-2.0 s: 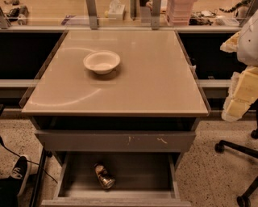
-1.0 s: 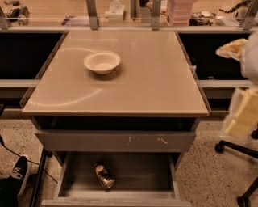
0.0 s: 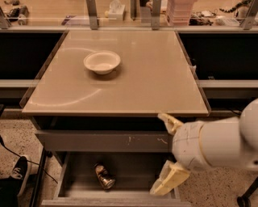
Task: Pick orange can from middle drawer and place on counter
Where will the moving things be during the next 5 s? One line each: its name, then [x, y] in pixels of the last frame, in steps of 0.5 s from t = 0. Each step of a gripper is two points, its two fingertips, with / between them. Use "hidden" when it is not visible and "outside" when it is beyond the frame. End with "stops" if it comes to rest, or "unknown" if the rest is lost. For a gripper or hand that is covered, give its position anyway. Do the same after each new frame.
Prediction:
white robot gripper with yellow fingers: [159, 115]/[152, 192] [143, 138]/[135, 203] [138, 145]/[128, 205] [135, 152]/[123, 205] [127, 156]/[115, 205] [116, 158]/[106, 205] [114, 158]/[102, 203] [115, 155]/[99, 197] [116, 152]/[98, 190] [115, 152]/[96, 190] [114, 152]/[95, 189]

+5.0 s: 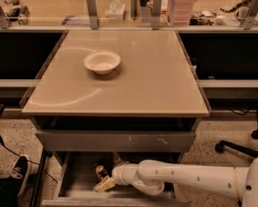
orange can: [104, 175] [104, 175] [104, 175] [104, 175] [104, 175] [103, 174] [102, 174] [109, 171] [118, 169] [124, 170] [134, 158]
white robot gripper with yellow fingers: [114, 152]/[95, 189] [114, 154]/[94, 190] [112, 156]/[93, 191] [110, 159]/[92, 191] [106, 163]/[94, 184] [106, 164]/[94, 182] [105, 165]/[95, 181] [114, 163]/[103, 179] [125, 163]/[112, 180] [131, 163]/[117, 180] [141, 151]/[125, 169]

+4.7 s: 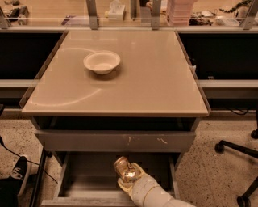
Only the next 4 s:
orange can: [127, 170] [137, 152] [147, 133] [153, 121] [148, 121] [149, 114] [158, 94] [163, 82] [160, 81]
white robot gripper with yellow fingers: [133, 163]/[119, 181] [145, 144]/[129, 163] [157, 125]/[138, 146] [163, 113]/[144, 134] [158, 113]/[140, 135] [158, 106]/[142, 127] [167, 87]/[151, 108] [171, 75]/[156, 96] [167, 73]/[154, 94]

